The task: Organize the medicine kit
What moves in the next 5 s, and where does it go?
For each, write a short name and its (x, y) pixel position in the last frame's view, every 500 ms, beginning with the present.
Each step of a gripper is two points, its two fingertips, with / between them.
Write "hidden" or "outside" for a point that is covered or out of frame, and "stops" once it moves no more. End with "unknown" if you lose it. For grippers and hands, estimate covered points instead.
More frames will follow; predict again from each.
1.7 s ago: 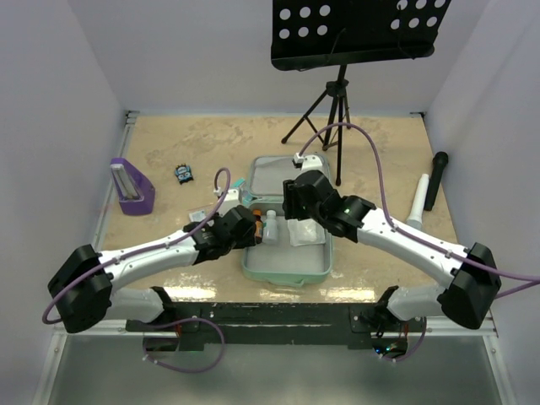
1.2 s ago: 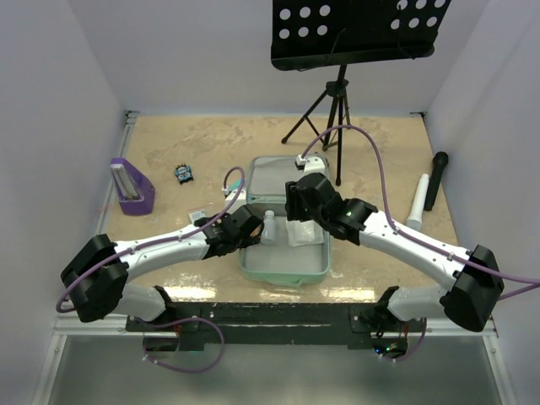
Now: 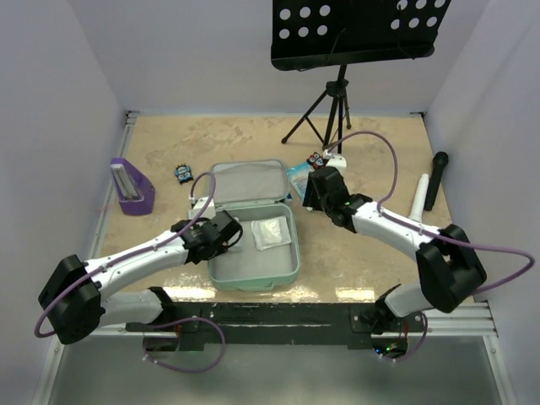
blue printed packet: (302, 184) (302, 187) hidden hidden (287, 183) (274, 202) (260, 218) (256, 226) (258, 237) (259, 246) (261, 252)
robot's left gripper: (205, 247)/(210, 246) (200, 246)/(217, 242) (203, 242)/(219, 238) (204, 240)/(221, 236) (206, 237)/(222, 233) (197, 222)/(212, 215) (184, 209)/(205, 201) (215, 199)/(232, 214) (209, 193)/(226, 222) (239, 209)/(247, 246) (245, 215)/(246, 258)
robot's right gripper: (307, 196)/(321, 197) (300, 188)/(315, 189) (302, 188)/(314, 189) (314, 191)/(314, 191) (317, 179)/(317, 179) (282, 206)/(282, 206) (271, 217)/(271, 217) (265, 228)/(265, 228) (270, 245)/(270, 245) (274, 249)/(274, 249) (274, 250)/(274, 250)

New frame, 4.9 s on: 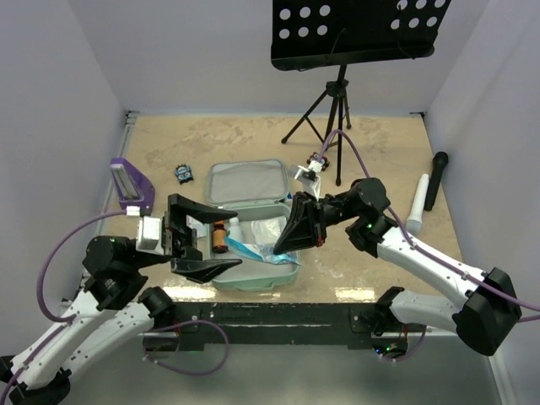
blue printed packet: (261, 252) (262, 251) (261, 242) (260, 225) (258, 225) (257, 242) (258, 252) stops
robot's left gripper: (238, 214)/(242, 256) (262, 237)/(261, 253) (257, 242)/(256, 245) (256, 212)/(257, 213) (248, 207)/(249, 206) (252, 240)/(253, 240) (251, 250)/(255, 249) (239, 252)/(250, 250) (224, 241)/(238, 239) (222, 238)/(235, 237) (205, 231)/(217, 226)
robot's right gripper: (274, 250)/(274, 250) (275, 250)/(275, 250) (264, 223)/(262, 210) (283, 192)/(298, 174) (267, 212)/(284, 195) (270, 213)/(287, 199) (270, 215)/(287, 200) (269, 216)/(286, 202) (268, 218)/(284, 204) (264, 222)/(279, 208) (252, 246)/(265, 232)

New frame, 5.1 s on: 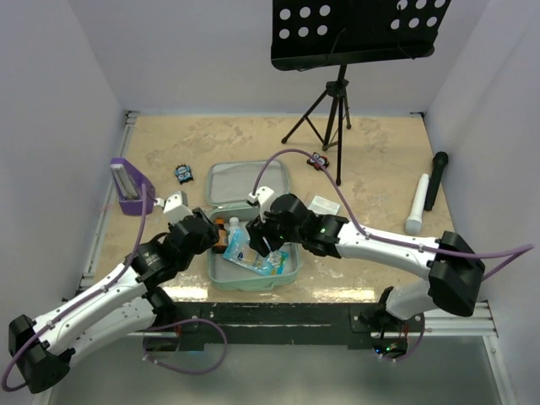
blue printed packet: (256, 254) (256, 254) (256, 254) (255, 255) (254, 255) (254, 255) (254, 256) (250, 263) stops
robot's left gripper: (205, 232)/(216, 226) (201, 237)/(212, 232) (200, 238)/(211, 233) (202, 241)/(212, 236) (205, 241)/(215, 236) (205, 240)/(215, 235) (205, 241)/(215, 236) (205, 241)/(215, 236) (205, 242)/(215, 237) (201, 241)/(216, 234) (202, 241)/(220, 233)
robot's right gripper: (250, 245)/(263, 231) (251, 221)/(253, 219) (252, 224)/(254, 223) (250, 239)/(252, 238) (250, 253)/(251, 250) (249, 254)/(251, 252) (248, 225)/(250, 224) (248, 246)/(249, 244) (249, 247)/(251, 245) (304, 178)/(323, 178) (324, 196)/(342, 199)

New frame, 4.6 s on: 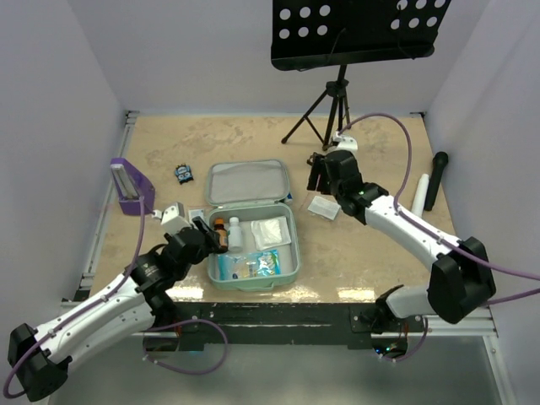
clear zip bag with white pads: (324, 208) (324, 208) hidden hidden (326, 213) (325, 214) (325, 214) (332, 215) (336, 219) (325, 197) (307, 195)
robot's left gripper: (201, 241)/(217, 234) (203, 241)/(221, 233) (208, 242)/(225, 235) (207, 245)/(225, 238) (208, 245)/(225, 238) (208, 245)/(225, 238) (209, 245)/(226, 238) (209, 245)/(226, 239) (209, 246)/(226, 239) (209, 246)/(226, 239) (214, 217)/(231, 210)
robot's right gripper: (312, 178)/(332, 180) (322, 194)/(340, 197) (307, 209)/(324, 207) (309, 207)/(320, 206) (315, 209)/(315, 209) (309, 195)/(321, 194) (305, 215)/(324, 212) (312, 211)/(327, 209) (323, 211)/(323, 211) (327, 187)/(327, 187) (287, 180)/(287, 180)

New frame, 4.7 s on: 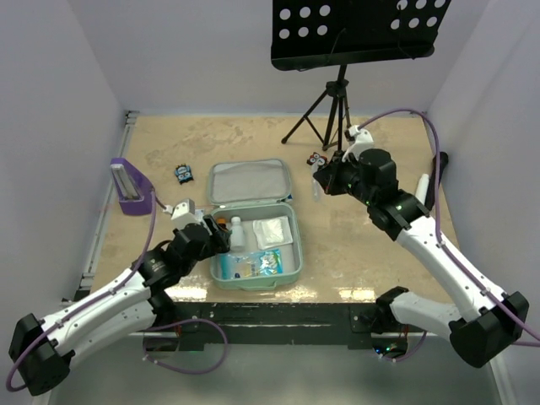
clear zip bag with white pads: (316, 186) (298, 204) (280, 223) (278, 233) (274, 235) (269, 235) (255, 231) (228, 229) (212, 229) (200, 229) (195, 234)
robot's left gripper: (210, 240)/(228, 233) (220, 207)/(231, 209) (248, 213)/(249, 238) (266, 214)/(262, 244) (273, 229)/(267, 247) (274, 234)/(272, 238) (266, 229)/(266, 229) (231, 216)/(231, 216) (199, 226)/(199, 226) (189, 227)/(190, 227) (185, 222)/(203, 216)
robot's right gripper: (315, 174)/(315, 174) (281, 199)/(281, 199) (290, 223)/(290, 223) (290, 235)/(290, 235) (285, 232)/(285, 232) (280, 231)/(279, 230) (274, 217)/(272, 202) (285, 199)/(300, 197) (294, 207)/(311, 205) (295, 209)/(311, 207) (294, 214)/(311, 211)

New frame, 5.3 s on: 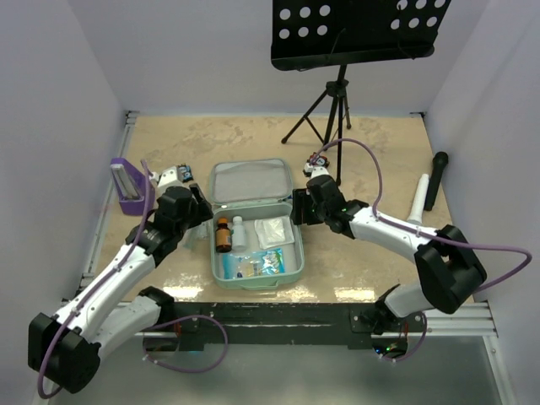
mint green medicine case: (256, 224) (265, 223) (282, 223) (285, 226) (287, 230) (287, 230) (287, 230) (287, 230) (286, 239) (289, 245) (293, 249)
blue printed packet: (253, 264) (263, 262) (277, 261) (278, 265) (278, 271) (278, 272) (278, 272) (278, 272) (271, 276) (266, 283) (267, 287)
clear zip bag with white pads: (194, 235) (203, 239) (205, 241) (205, 241) (205, 241) (205, 241) (205, 241) (205, 241) (205, 241) (205, 241) hidden
brown medicine bottle: (223, 235) (234, 233) (253, 230) (259, 232) (261, 236) (261, 236) (261, 236) (261, 236) (257, 238) (255, 242) (260, 244)
white plastic bottle: (239, 234) (250, 232) (269, 230) (275, 233) (277, 238) (277, 238) (277, 238) (277, 238) (273, 242) (269, 248) (273, 251)
white gauze packet: (274, 232) (284, 231) (300, 233) (303, 238) (305, 243) (305, 243) (305, 243) (305, 243) (301, 253) (299, 266) (301, 272)
robot's left gripper: (190, 212)/(209, 205) (190, 206)/(208, 199) (197, 207)/(214, 200) (203, 208)/(219, 202) (204, 211)/(221, 204) (215, 219)/(230, 214) (229, 235)/(248, 235) (241, 230)/(252, 233) (247, 234)/(247, 234) (245, 237)/(245, 238) (259, 237)/(259, 238)
robot's right gripper: (293, 215)/(309, 213) (302, 212)/(303, 212) (322, 217)/(322, 218) (327, 226)/(327, 226) (321, 231)/(330, 233) (308, 195)/(324, 199) (304, 188)/(320, 189) (306, 183)/(322, 183) (306, 183)/(321, 182) (308, 186)/(323, 185) (312, 184)/(327, 184)

